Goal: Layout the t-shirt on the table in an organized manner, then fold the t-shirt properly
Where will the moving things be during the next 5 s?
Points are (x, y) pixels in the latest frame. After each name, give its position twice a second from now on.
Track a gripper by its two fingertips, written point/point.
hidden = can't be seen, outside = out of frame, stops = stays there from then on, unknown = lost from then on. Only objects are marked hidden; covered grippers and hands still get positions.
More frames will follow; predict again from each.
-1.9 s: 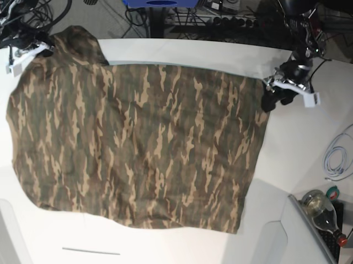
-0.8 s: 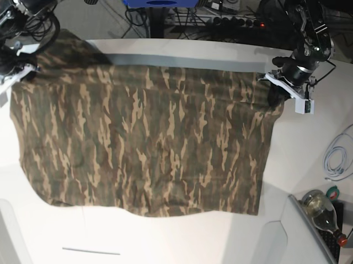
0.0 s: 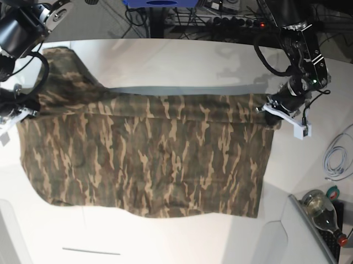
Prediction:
camouflage t-shirt: (141, 146) (140, 151) (140, 151) (140, 152) (142, 152) (143, 154) stops
robot's left gripper: (270, 120)/(269, 120) (260, 135)/(259, 135) (255, 135)/(255, 135) (290, 132)/(270, 142) (314, 99)/(296, 107) (313, 95)/(295, 103) (311, 94)/(293, 102) (314, 81)/(293, 86) (289, 90)/(267, 91) (276, 101)/(264, 104) (275, 116)/(258, 120)
robot's right gripper: (35, 117)/(34, 117) (46, 133)/(45, 133) (57, 138)/(50, 135) (40, 110)/(25, 110) (56, 79)/(35, 76) (49, 75)/(48, 75) (40, 139)/(39, 139) (70, 187)/(69, 187) (70, 188)/(52, 184) (65, 127)/(44, 127) (67, 124)/(46, 125)

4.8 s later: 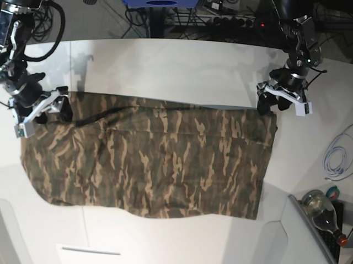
camouflage t-shirt: (143, 156) (143, 156) (142, 157) (141, 157) (141, 157) (141, 157) (141, 156) (142, 156) (142, 153) (147, 142) (151, 131)
robot's left gripper: (278, 109)/(260, 113) (264, 116)/(264, 116) (263, 145)/(263, 145) (250, 157)/(243, 162) (285, 124)/(268, 135) (283, 126)/(268, 137) (272, 130)/(272, 131) (274, 129)/(273, 129) (274, 124)/(273, 124) (299, 166)/(298, 167) (288, 99)/(287, 100)
robot's right gripper: (67, 124)/(46, 125) (67, 124)/(46, 125) (68, 123)/(47, 123) (68, 123)/(47, 122) (69, 114)/(48, 114) (66, 109)/(47, 106) (32, 101)/(24, 88) (27, 109)/(23, 95) (33, 107)/(33, 107) (11, 166)/(11, 166) (35, 94)/(35, 94)

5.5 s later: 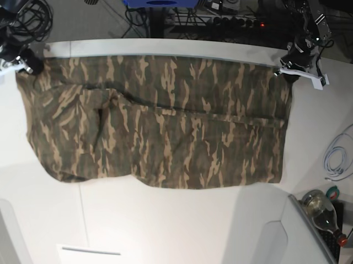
camouflage t-shirt: (156, 120) (160, 115) (163, 113) (169, 111) (169, 111) (169, 111) (170, 110) (173, 109) (176, 107) stops
robot's left gripper: (291, 80)/(290, 80) (295, 77)/(294, 78) (295, 77)/(294, 78) (328, 76)/(315, 88) (284, 116)/(284, 116) (290, 103)/(290, 103) (287, 99)/(287, 99) (288, 98)/(288, 98) (294, 101)/(294, 101) stops
robot's right gripper: (36, 72)/(36, 71) (45, 65)/(44, 64) (46, 67)/(42, 63) (29, 78)/(21, 68) (37, 163)/(24, 158) (54, 156)/(41, 152) (51, 149)/(51, 149) (78, 127)/(77, 127) (93, 76)/(91, 77) (86, 135)/(67, 142) (104, 135)/(92, 139)

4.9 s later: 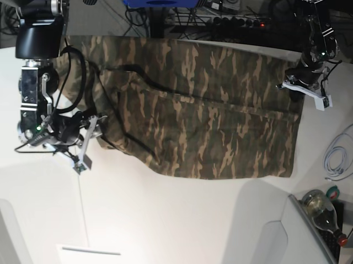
robot's left gripper: (293, 99)/(293, 99) (292, 85)/(291, 85) (290, 86)/(290, 86) (290, 86)/(290, 87) (292, 89)/(292, 89) (303, 86)/(303, 86) (303, 83)/(302, 83) (303, 83)/(302, 83) (303, 84)/(302, 84) (300, 79)/(300, 79) (300, 80)/(300, 80)
robot's right gripper: (104, 136)/(86, 143) (95, 150)/(94, 150) (88, 164)/(88, 164) (83, 182)/(83, 182) (106, 108)/(106, 108) (118, 139)/(99, 147) (120, 143)/(103, 148) (107, 146)/(105, 147) (112, 153)/(101, 156) stops

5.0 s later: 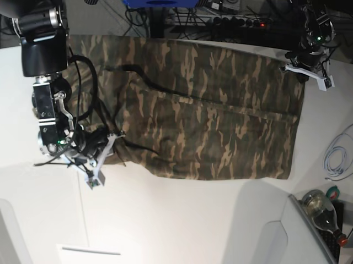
robot's left gripper: (301, 80)/(300, 80) (301, 81)/(301, 81) (301, 81)/(301, 81) (304, 86)/(304, 86) (307, 99)/(307, 99) (290, 98)/(290, 98) (293, 98)/(293, 98) (300, 105)/(299, 105) (300, 105)/(299, 105) (300, 105)/(299, 105) (302, 109)/(302, 109)
robot's right gripper: (112, 154)/(101, 157) (118, 155)/(107, 158) (106, 156)/(103, 156) (106, 159)/(106, 159) (91, 145)/(91, 145) (87, 104)/(87, 104) (75, 87)/(75, 87) (97, 139)/(79, 140) (95, 130)/(86, 130) (88, 142)/(88, 142) (77, 198)/(77, 198)

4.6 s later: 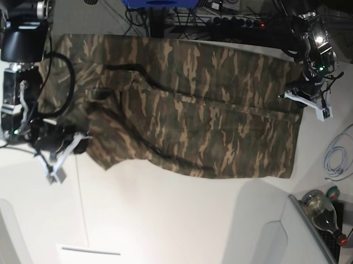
camouflage t-shirt: (173, 106) (174, 105) (175, 103) (175, 103) (175, 103) (175, 103) (175, 96) (174, 93) (172, 90) (171, 87) (171, 87)
robot's left gripper: (300, 105)/(299, 105) (301, 106)/(301, 106) (302, 108)/(302, 109) (316, 106)/(316, 106) (333, 94)/(332, 94) (318, 98)/(318, 98) (307, 114)/(307, 114) (302, 100)/(302, 100) (310, 114)/(310, 114) (322, 112)/(304, 121) (308, 120)/(300, 128)
robot's right gripper: (83, 152)/(83, 152) (85, 200)/(85, 200) (140, 91)/(139, 91) (148, 103)/(127, 114) (172, 127)/(151, 144) (162, 134)/(162, 135) (161, 113)/(161, 113) (145, 69)/(144, 69) (148, 77)/(148, 78) stops

